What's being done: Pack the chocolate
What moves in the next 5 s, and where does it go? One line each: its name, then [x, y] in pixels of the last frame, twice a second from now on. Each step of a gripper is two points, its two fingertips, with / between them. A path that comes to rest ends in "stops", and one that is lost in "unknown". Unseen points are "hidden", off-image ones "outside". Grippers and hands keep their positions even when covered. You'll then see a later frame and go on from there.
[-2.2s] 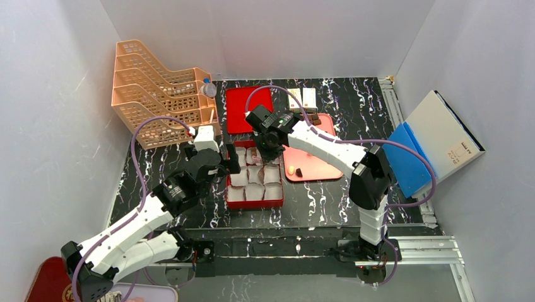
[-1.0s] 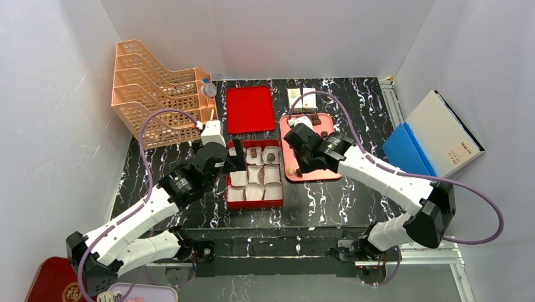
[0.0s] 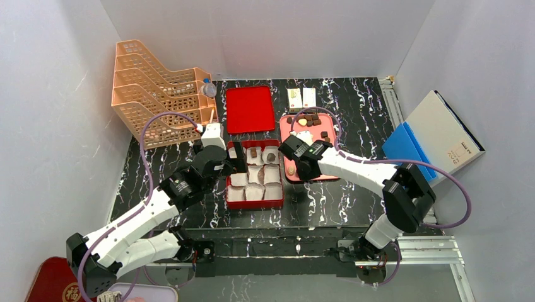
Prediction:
pink tongs: [306, 176] [307, 181] [309, 180] [310, 178] [312, 177] [313, 177] [313, 178] [316, 175] [319, 169] [324, 160] [322, 162]
robot's right gripper: [309, 176]/[312, 175] [311, 184]/[317, 183] [311, 186]/[322, 184] [312, 184]/[323, 182] [310, 179]/[321, 177] [310, 178]/[318, 177] [309, 179]/[318, 177] [311, 179]/[316, 178] [315, 178]/[320, 177] [321, 166]/[328, 165] [317, 162]/[325, 162]

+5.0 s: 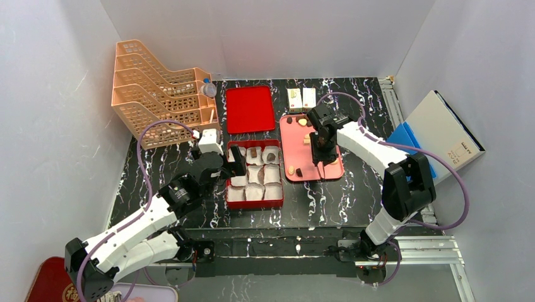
pink tongs: [322, 162] [320, 162] [319, 163] [318, 164] [317, 159] [292, 158] [263, 159] [249, 168] stops
robot's left gripper: [221, 159]/[245, 156] [221, 159]/[245, 156] [221, 159]/[245, 157] [221, 159]/[245, 158] [222, 158]/[246, 157] [221, 150]/[246, 147] [208, 142]/[234, 137] [201, 145]/[228, 141] stops
robot's right gripper: [316, 164]/[324, 164] [315, 167]/[323, 167] [314, 169]/[322, 168] [316, 169]/[320, 169] [315, 161]/[319, 161] [290, 151]/[295, 150] [260, 163]/[264, 162] [249, 170]/[253, 168] [248, 171]/[253, 169] [247, 172]/[253, 170] [251, 169]/[256, 166]

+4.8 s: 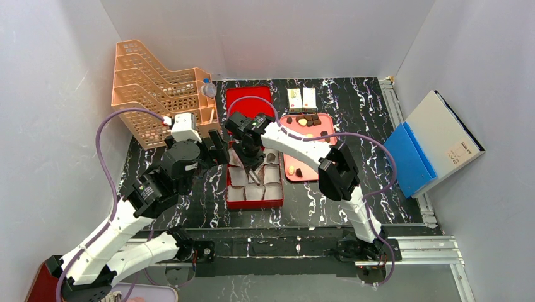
pink tongs: [248, 170] [267, 166] [298, 173] [310, 185] [309, 188] [306, 188] [306, 186] [304, 182] [301, 174] [292, 172] [286, 177]
robot's left gripper: [201, 146]/[227, 141] [205, 144]/[231, 140] [212, 143]/[238, 139] [217, 141]/[243, 136] stops
robot's right gripper: [247, 172]/[253, 169] [266, 166]/[271, 164] [297, 177]/[303, 176] [309, 191]/[315, 190] [308, 195]/[316, 193] [305, 195]/[313, 193] [306, 192]/[314, 190] [307, 187]/[309, 186] [301, 177]/[303, 176] [291, 178]/[293, 177] [287, 184]/[290, 183]

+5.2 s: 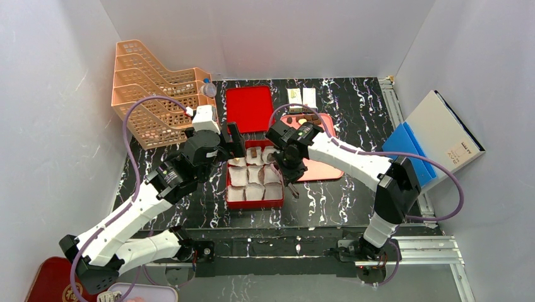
pink tongs: [284, 179] [284, 179] [284, 179] [287, 177] [296, 173] [318, 165] [323, 162] [322, 163] [324, 162] [328, 161] [332, 159]
robot's right gripper: [287, 184]/[290, 183] [285, 185]/[291, 183] [283, 184]/[290, 182] [284, 182]/[289, 180] [295, 177]/[301, 176] [320, 167]/[326, 168] [320, 165]/[326, 166] [319, 165]/[326, 165] [320, 163]/[327, 163] [326, 161]/[333, 162] [328, 160]/[335, 161]

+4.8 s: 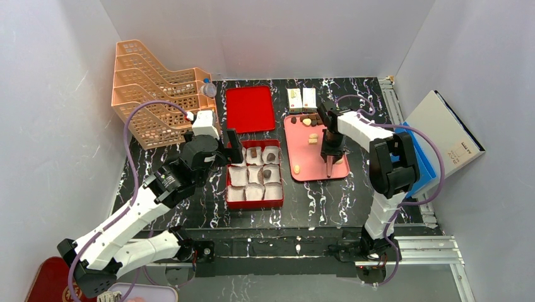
robot's left gripper: [215, 145]/[241, 143] [216, 145]/[242, 142] [217, 145]/[242, 142] [219, 145]/[244, 142] [219, 145]/[245, 142] [220, 145]/[246, 143] [222, 145]/[248, 143] [223, 145]/[249, 144] [225, 144]/[251, 143] stops
robot's right gripper: [327, 161]/[334, 162] [331, 159]/[339, 160] [332, 163]/[340, 165] [327, 163]/[334, 165] [324, 160]/[331, 161] [325, 155]/[332, 157] [326, 158]/[333, 160] [331, 156]/[338, 158] [331, 155]/[338, 157] [330, 155]/[337, 157] [329, 150]/[336, 152]

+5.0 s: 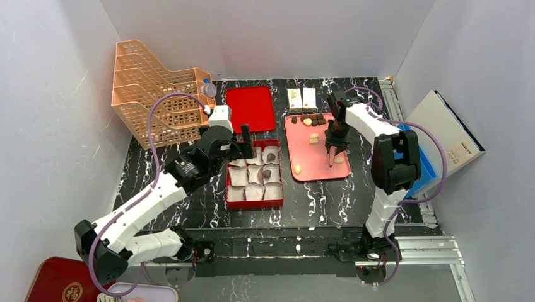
pink tongs: [333, 152] [334, 150] [330, 151] [314, 158] [298, 165] [281, 177] [270, 183] [264, 184] stops
robot's left gripper: [226, 142]/[252, 140] [227, 141]/[251, 139] [227, 140]/[251, 137] [224, 143]/[249, 140] [220, 150]/[244, 145] [219, 152]/[243, 147] stops
robot's right gripper: [329, 152]/[336, 153] [332, 149]/[339, 151] [335, 150]/[335, 150] [334, 142]/[334, 143] [301, 163]/[302, 163] [282, 187]/[282, 186] [272, 190]/[273, 189] [265, 189]/[267, 189] [264, 190]/[268, 188] [263, 190]/[270, 188] [265, 187]/[271, 184]

